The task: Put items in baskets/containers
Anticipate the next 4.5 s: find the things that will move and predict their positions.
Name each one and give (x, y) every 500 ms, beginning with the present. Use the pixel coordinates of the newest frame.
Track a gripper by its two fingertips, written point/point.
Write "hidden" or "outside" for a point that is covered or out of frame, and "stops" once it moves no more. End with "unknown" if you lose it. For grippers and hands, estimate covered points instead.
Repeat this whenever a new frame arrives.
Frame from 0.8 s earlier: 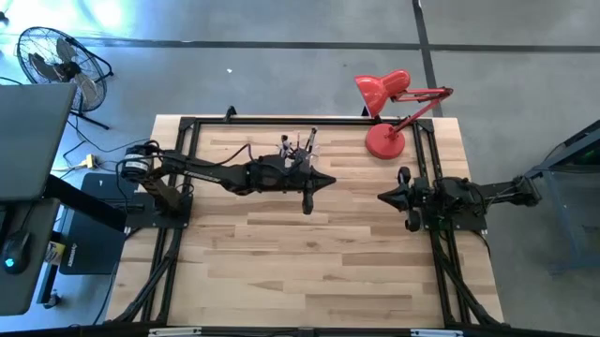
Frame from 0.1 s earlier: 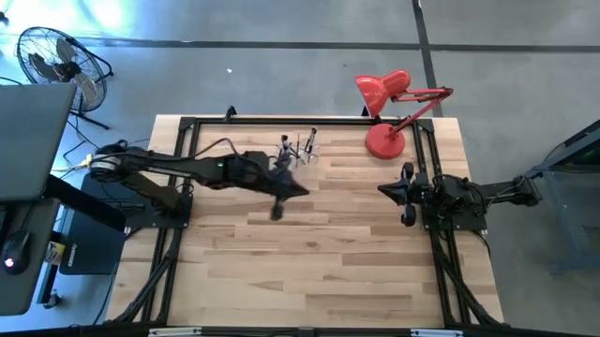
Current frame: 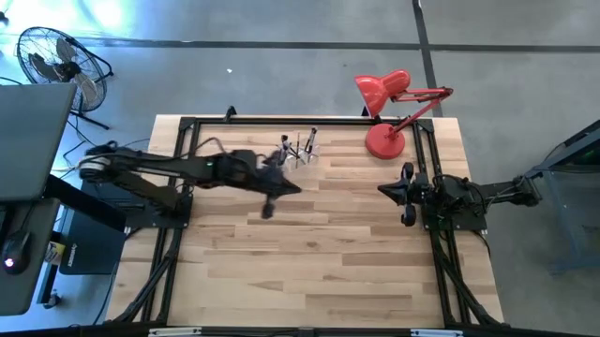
robot's left gripper: (304, 191)/(304, 191) (255, 197)/(255, 197) (236, 192)/(236, 192) stops

